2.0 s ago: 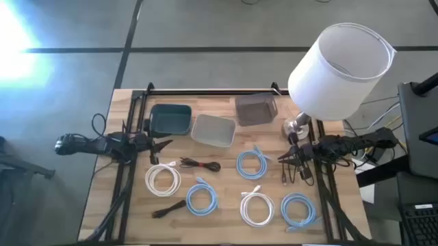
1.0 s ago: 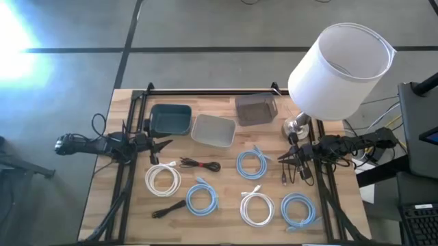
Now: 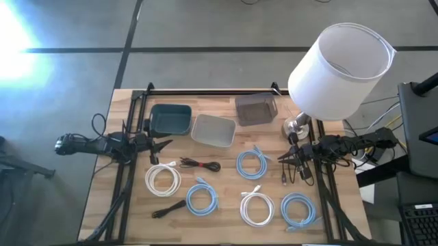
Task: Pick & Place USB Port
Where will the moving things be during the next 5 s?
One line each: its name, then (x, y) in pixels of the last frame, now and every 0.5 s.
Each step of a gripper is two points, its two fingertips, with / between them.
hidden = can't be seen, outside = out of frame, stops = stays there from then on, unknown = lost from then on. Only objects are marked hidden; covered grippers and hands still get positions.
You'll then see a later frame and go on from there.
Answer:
robot's left gripper: (172, 136)/(173, 141) (172, 136)/(173, 141) (172, 136)/(173, 141) (172, 136)/(173, 141) (172, 136)/(173, 141) (172, 136)/(173, 141) (172, 136)/(173, 141) (171, 134)/(171, 138) (175, 135)/(176, 142) (190, 147)/(190, 156) (198, 157)/(198, 165)
robot's right gripper: (278, 161)/(278, 160) (278, 161)/(278, 160) (278, 161)/(278, 160) (278, 161)/(278, 160) (278, 161)/(278, 160) (278, 161)/(278, 160) (278, 161)/(278, 160) (278, 161)/(278, 159) (283, 139)/(284, 137) (280, 136)/(280, 134) (261, 146)/(262, 139)

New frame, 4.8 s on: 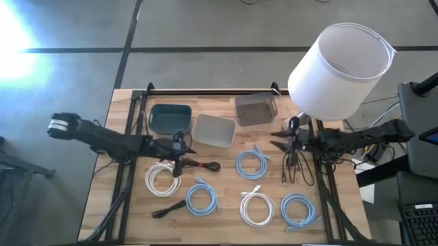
black cable with red tie: (201, 164) (201, 164) (197, 163) (184, 149) (173, 128) hidden hidden hidden hidden (171, 123) (171, 123)
robot's left gripper: (197, 154)/(197, 162) (196, 160)/(196, 168) (194, 164)/(194, 166) (175, 147)/(176, 149) (164, 126)/(166, 128) (167, 122)/(168, 124) (165, 117)/(166, 121) (168, 112)/(171, 120) (191, 150)/(192, 158) (180, 191)/(182, 199) (172, 205)/(174, 212)
robot's right gripper: (268, 142)/(269, 136) (253, 150)/(254, 143) (245, 154)/(246, 146) (244, 152)/(245, 145) (243, 150)/(243, 144) (241, 149)/(242, 143) (241, 149)/(242, 143) (242, 150)/(242, 144) stops

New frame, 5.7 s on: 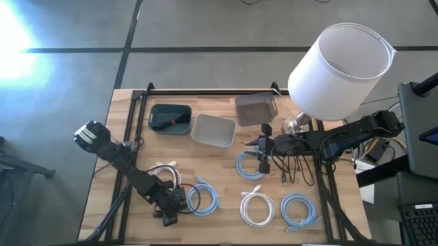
bundled black cable: (169, 209) (176, 183) (183, 158) (180, 143) (175, 131) (172, 124) stops
robot's left gripper: (177, 211)/(177, 214) (175, 184)/(176, 186) (175, 143)/(176, 145) (176, 118)/(177, 120) (174, 114)/(174, 116) (174, 112)/(176, 118) (178, 107)/(181, 114) (185, 105)/(189, 112) (190, 108)/(194, 115) (194, 109)/(198, 116) (197, 109)/(200, 115)
robot's right gripper: (245, 152)/(245, 146) (244, 151)/(245, 146) (244, 151)/(245, 146) (244, 151)/(245, 146) (245, 151)/(245, 147) (245, 151)/(245, 147) (251, 154)/(253, 149) (263, 161)/(266, 156) (291, 157)/(295, 153) stops

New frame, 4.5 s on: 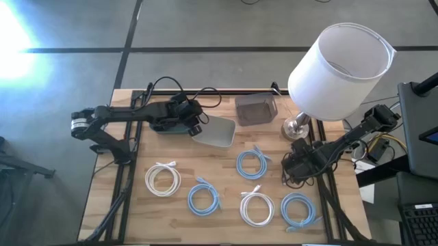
loose black cable: (296, 169) (296, 169) (296, 169) (296, 169) (296, 169) (287, 169) (261, 163) (241, 155) (238, 151) stops
robot's left gripper: (194, 109)/(198, 116) (197, 109)/(200, 115) (197, 109)/(201, 115) (198, 109)/(201, 115) (198, 109)/(202, 115) (207, 118)/(210, 125) (228, 136)/(229, 143) (235, 143)/(237, 150) stops
robot's right gripper: (293, 156)/(298, 153) (292, 157)/(297, 155) (292, 157)/(298, 155) (294, 156)/(299, 154) (295, 157)/(297, 156) (282, 156)/(283, 156) (258, 149)/(258, 149) (241, 150)/(241, 150) stops

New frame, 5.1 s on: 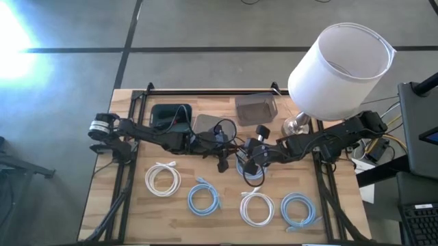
loose black cable: (237, 150) (237, 150) (235, 143) (200, 128) (178, 119) (174, 121) (174, 121) (174, 122) (173, 123) hidden hidden
robot's left gripper: (238, 146)/(238, 148) (237, 146)/(237, 147) (229, 139)/(229, 139) (189, 110)/(190, 110) (168, 115)/(168, 115) (167, 118)/(168, 118) (160, 112)/(165, 114) (163, 105)/(170, 109) (180, 115)/(185, 120) (186, 116)/(191, 121) (189, 116)/(193, 121)
robot's right gripper: (241, 148)/(241, 148) (242, 150)/(243, 146) (250, 152)/(252, 146) (250, 152)/(252, 147) (250, 153)/(252, 148) (250, 153)/(251, 148) (250, 152)/(251, 148) (250, 154)/(252, 149) (249, 161)/(251, 156) (247, 169)/(248, 164) (245, 178)/(245, 173)

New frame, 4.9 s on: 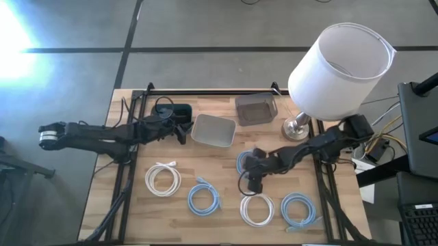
coiled blue cable: (252, 163) (250, 163) (240, 164) (228, 165) (219, 136) (215, 129) stops
robot's left gripper: (189, 116)/(193, 121) (189, 116)/(193, 121) (189, 117)/(193, 122) (189, 117)/(194, 122) (190, 117)/(194, 122) (191, 118)/(195, 123) (191, 119)/(195, 124) (195, 128)/(197, 135) (197, 159)/(195, 167) (207, 178)/(206, 187) (210, 184)/(209, 192)
robot's right gripper: (245, 177)/(246, 172) (244, 177)/(245, 173) (244, 184)/(244, 182) (230, 188)/(229, 186) (212, 150)/(213, 148) (206, 140)/(207, 138) (203, 138)/(205, 136) (205, 139)/(209, 133) (225, 147)/(228, 141) (243, 163)/(245, 158) (255, 172)/(256, 167)

